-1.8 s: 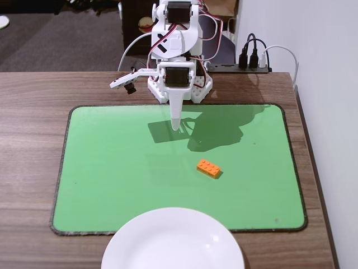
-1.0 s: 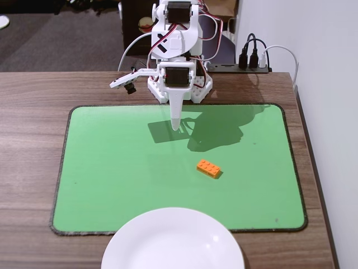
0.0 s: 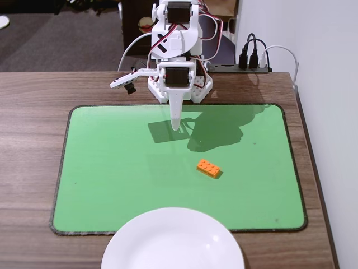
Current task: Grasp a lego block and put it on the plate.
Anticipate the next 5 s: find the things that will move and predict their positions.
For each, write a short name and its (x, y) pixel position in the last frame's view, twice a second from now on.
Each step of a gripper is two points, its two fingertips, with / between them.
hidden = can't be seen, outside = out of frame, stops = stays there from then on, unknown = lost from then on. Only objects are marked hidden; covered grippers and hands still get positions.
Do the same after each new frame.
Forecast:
gripper: (175, 130)/(175, 130) (175, 130)/(175, 130) (173, 134)/(173, 134) (181, 138)/(181, 138) (181, 139)/(181, 139) (188, 138)/(188, 138) (190, 145)/(190, 145) (193, 132)/(194, 132) (190, 136)/(207, 126) (191, 136)/(224, 114) (190, 153)/(221, 129)

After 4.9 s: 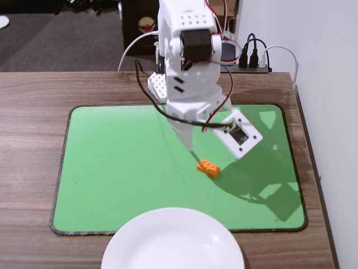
orange lego block: (209, 169) (209, 169) (209, 169) (209, 169) (208, 169) (208, 171) (209, 170) (210, 164) (200, 161) (188, 160) (180, 190)
gripper: (190, 149)/(221, 125) (191, 168)/(220, 144) (200, 175)/(228, 151) (200, 176)/(218, 162) (201, 177)/(210, 170) (203, 176)/(208, 172) (203, 174)/(208, 171) (205, 169)/(211, 166) (197, 163)/(204, 161) (180, 164)/(188, 164) (173, 202)/(182, 202)

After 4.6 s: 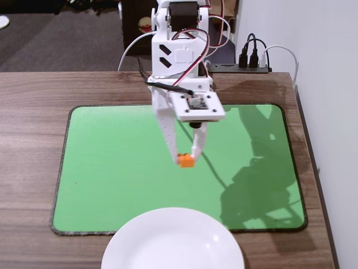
orange lego block: (186, 160) (178, 197) (173, 224) (171, 229) (172, 245) (173, 249) stops
gripper: (176, 166)/(185, 166) (172, 209)/(180, 209) (170, 227)/(178, 227) (166, 231)/(174, 231) (166, 233)/(192, 235) (166, 214)/(194, 216) (167, 187)/(170, 187) (175, 165)/(175, 165) (183, 147)/(183, 147) (173, 139)/(173, 139) (176, 131)/(176, 131)

